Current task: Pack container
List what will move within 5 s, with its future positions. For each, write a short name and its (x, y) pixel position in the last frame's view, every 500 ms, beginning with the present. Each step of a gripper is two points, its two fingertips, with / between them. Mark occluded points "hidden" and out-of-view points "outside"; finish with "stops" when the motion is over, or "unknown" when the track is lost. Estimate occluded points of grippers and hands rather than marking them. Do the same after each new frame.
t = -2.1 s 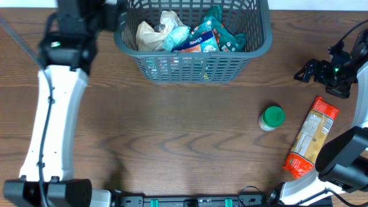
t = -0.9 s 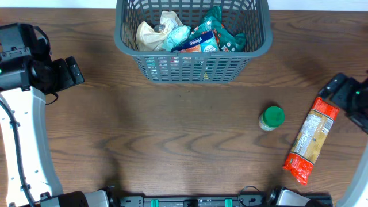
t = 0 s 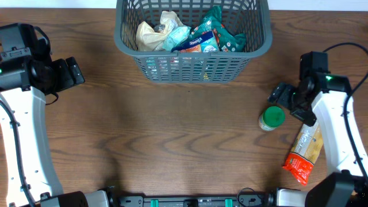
small jar with green lid: (271, 118) (271, 118) (272, 119) (274, 120) (275, 115) (277, 70) (278, 25) (256, 4) hidden hidden (232, 52)
right gripper: (269, 100)/(279, 105) (262, 108)/(274, 116) (262, 113)/(274, 122) (264, 115)/(277, 126) (265, 113)/(279, 123) (267, 73)/(280, 75) (268, 34)/(281, 27) (242, 21)/(254, 13) (225, 35)/(240, 35) (211, 42)/(228, 49) (241, 38)/(256, 40)

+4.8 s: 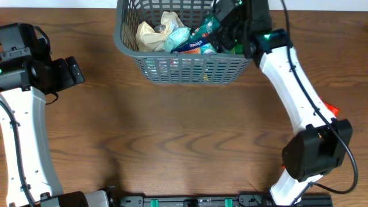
spaghetti packet with orange-red ends: (311, 140) (311, 140) (311, 140) (311, 140) (311, 140) (311, 139) (311, 137) (311, 136) (318, 108) (302, 43) (239, 19)
right gripper: (208, 38)/(223, 47) (307, 39)/(320, 25) (346, 77)/(355, 81) (312, 109)/(324, 112) (304, 122)/(321, 131) (305, 123)/(320, 133) (306, 124)/(320, 135) (307, 125)/(320, 137) (315, 98)/(327, 110) (292, 33)/(299, 51) (227, 17)/(238, 30)

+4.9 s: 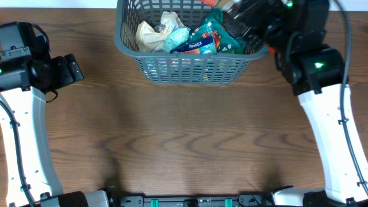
spaghetti packet with orange-red ends: (244, 20) (221, 17) (211, 28) (205, 36) (201, 41) stops
left gripper: (72, 55)/(83, 78) (72, 55)/(83, 78) (72, 55)/(83, 78) (72, 55)/(83, 78) (72, 55)/(83, 78) (90, 60)/(94, 85) (114, 75)/(113, 103) (56, 88)/(102, 95) (51, 92)/(96, 96) (45, 97)/(89, 97) (40, 100)/(85, 98)
right gripper: (231, 17)/(244, 30) (208, 14)/(214, 30) (203, 23)/(207, 40) (210, 18)/(214, 33) (224, 5)/(229, 16) (297, 19)/(303, 17) (311, 62)/(322, 37) (291, 104)/(300, 84) (280, 108)/(300, 93) (269, 112)/(299, 103) (259, 115)/(299, 110)

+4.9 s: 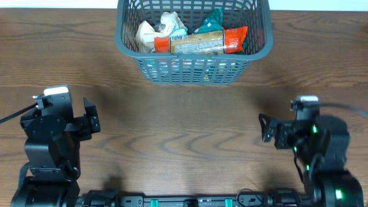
left gripper: (40, 100)/(85, 98) (40, 100)/(85, 98) (40, 100)/(85, 98) (40, 100)/(85, 98) (40, 100)/(85, 98) (49, 99)/(94, 97) (78, 100)/(118, 102) (93, 112)/(128, 115) (95, 115)/(129, 117) stops
right gripper: (260, 114)/(299, 110) (257, 115)/(297, 111) (255, 115)/(295, 111) stops

